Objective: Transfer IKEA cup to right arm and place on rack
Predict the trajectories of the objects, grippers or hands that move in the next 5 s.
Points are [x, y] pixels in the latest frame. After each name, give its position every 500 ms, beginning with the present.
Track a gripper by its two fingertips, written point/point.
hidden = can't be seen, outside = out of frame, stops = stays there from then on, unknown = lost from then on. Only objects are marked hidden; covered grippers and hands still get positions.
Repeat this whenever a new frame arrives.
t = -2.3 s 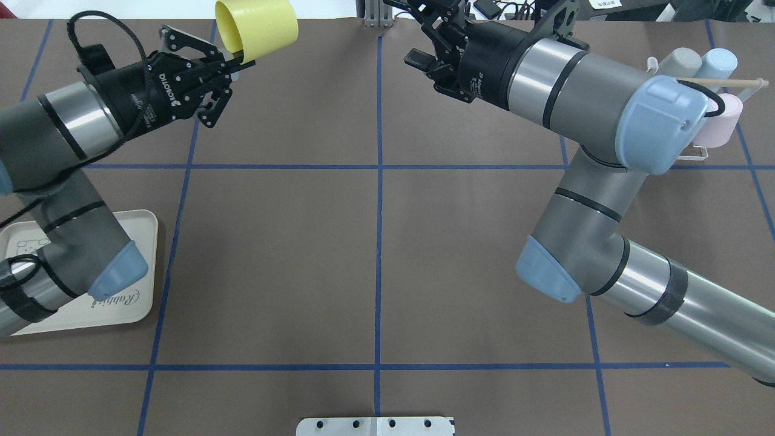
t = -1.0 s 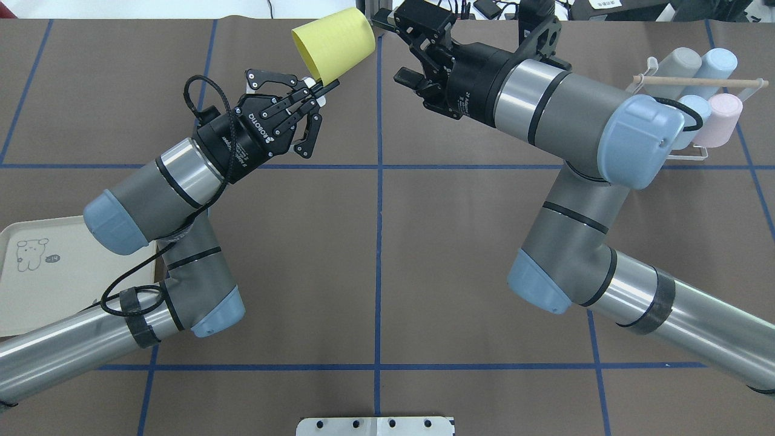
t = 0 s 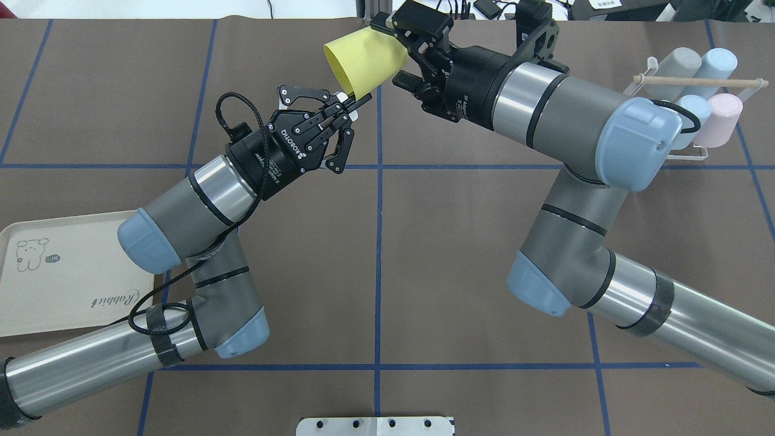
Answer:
yellow cup: [364, 61] [374, 67] [379, 70] [380, 73] [377, 72] [398, 45] [445, 17] [500, 36] [551, 34] [619, 18] [649, 16]
robot's left gripper: [368, 92]/[368, 91] [377, 99]/[376, 98] [383, 101]/[383, 99] [387, 104]/[386, 103] [390, 121]/[368, 84] [389, 135]/[355, 78] [371, 134]/[344, 83] [313, 148]/[309, 121] [256, 129]/[269, 118] [208, 103]/[232, 100] [135, 79]/[167, 85]
robot's right gripper: [376, 22]/[396, 75] [375, 24]/[395, 76] [375, 24]/[395, 76] [375, 29]/[391, 69] [375, 28]/[389, 65] [390, 2]/[403, 42] outside/[461, 2] outside/[519, 23] outside/[573, 13] outside outside

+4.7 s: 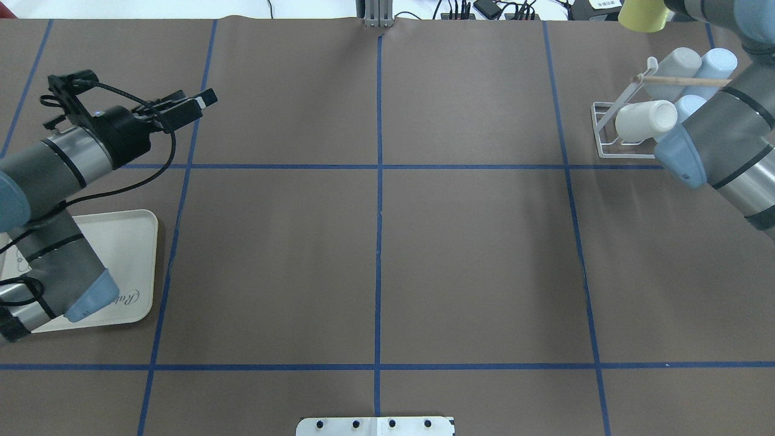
yellow cup: [644, 11] [650, 20] [650, 35] [649, 47] [647, 58] [634, 73] stops
robot's left gripper: [185, 94]/[213, 94] [99, 69]/[132, 79] [37, 76]/[74, 91] [25, 84]/[62, 100] [24, 85]/[61, 101] [24, 86]/[61, 101] [23, 85]/[60, 101] outside/[37, 98] outside outside outside
robot's right gripper: outside outside [637, 11]/[671, 10] [640, 29]/[673, 27] [637, 42]/[669, 40] [624, 51]/[663, 48] [642, 39]/[685, 38] [733, 13]/outside outside outside outside

